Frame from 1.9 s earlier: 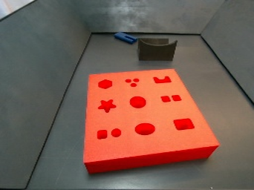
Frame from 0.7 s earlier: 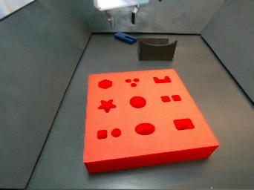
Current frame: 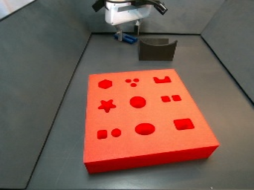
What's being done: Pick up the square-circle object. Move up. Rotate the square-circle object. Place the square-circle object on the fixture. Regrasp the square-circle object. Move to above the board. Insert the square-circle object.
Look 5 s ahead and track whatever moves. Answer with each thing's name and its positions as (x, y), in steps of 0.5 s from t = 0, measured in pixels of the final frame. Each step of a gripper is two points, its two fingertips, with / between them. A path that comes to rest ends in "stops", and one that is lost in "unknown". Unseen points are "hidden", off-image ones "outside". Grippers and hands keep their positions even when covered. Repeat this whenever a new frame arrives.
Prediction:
blue square-circle peg: (125, 38) (125, 38) (124, 38) (124, 39) (124, 38) (121, 31) (113, 23) (111, 21) (113, 21) (114, 20) (115, 20)
gripper: (136, 35)/(122, 40) (135, 39)/(122, 44) (131, 40)/(125, 43) (131, 41)/(125, 44) (133, 40)/(127, 42) (132, 30)/(126, 32) (122, 25)/(115, 27) (119, 22)/(110, 24) stops

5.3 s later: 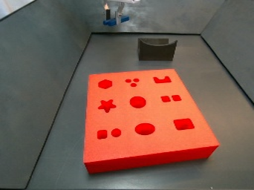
blue square-circle peg: (116, 21) (118, 21) (119, 22) (118, 22) (118, 23) (117, 23) (116, 24) (114, 24) (112, 28) (112, 34) (112, 40)
gripper: (118, 24)/(110, 22) (117, 24)/(112, 22) (115, 24)/(113, 22) (114, 25)/(115, 22) (112, 24)/(117, 22) (110, 24)/(118, 22) (109, 24)/(119, 22) (109, 23)/(119, 23) (109, 25)/(119, 25) (109, 34)/(119, 34) (109, 40)/(119, 40)

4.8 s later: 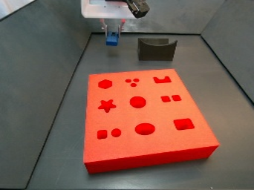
blue square-circle peg: (112, 39) (113, 42) (112, 49) stops
gripper: (109, 38)/(119, 38) (109, 42)/(119, 42) (110, 43)/(119, 44) (104, 38)/(125, 38) (103, 27)/(126, 27) (102, 23)/(125, 22) (104, 26)/(124, 22) (107, 27)/(121, 21) (110, 27)/(118, 21) (114, 28)/(114, 21) (118, 27)/(110, 21)

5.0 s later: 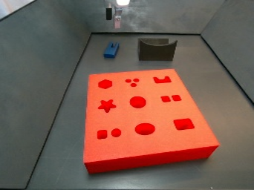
gripper: (118, 27)/(110, 21) (122, 27)/(107, 21) (124, 26)/(104, 22) (125, 25)/(103, 23) (125, 28)/(102, 27) (124, 37)/(103, 36) (124, 43)/(103, 42) (124, 47)/(104, 46) (125, 50)/(104, 48) stops

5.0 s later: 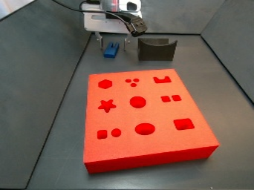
blue square-circle peg: (112, 50) (112, 50) (112, 50) (112, 49) (112, 44) (112, 39) (112, 30) (111, 18) (113, 7) (120, 3) (133, 4)
gripper: (125, 50)/(104, 48) (125, 50)/(104, 48) (125, 50)/(104, 48) (125, 50)/(104, 48) (119, 48)/(110, 47) (119, 38)/(110, 38) (120, 29)/(110, 29) (120, 18)/(109, 17) (119, 3)/(108, 3) (129, 1)/(118, 1) (141, 2)/(130, 2)

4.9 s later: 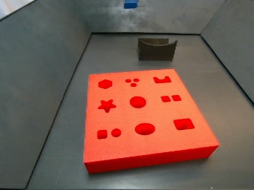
blue square-circle peg: (131, 4) (142, 4) (148, 3) (154, 1) (158, 3) (157, 17) (156, 34) (157, 46) stops
gripper: (139, 2)/(128, 2) (149, 2)/(138, 3) (157, 2)/(145, 2) (162, 2)/(151, 2) (165, 2)/(153, 2) (162, 22)/(151, 22) (161, 39)/(151, 39) (165, 48)/(147, 48) (170, 36)/(147, 36) (173, 20)/(149, 20) (178, 10)/(151, 8)

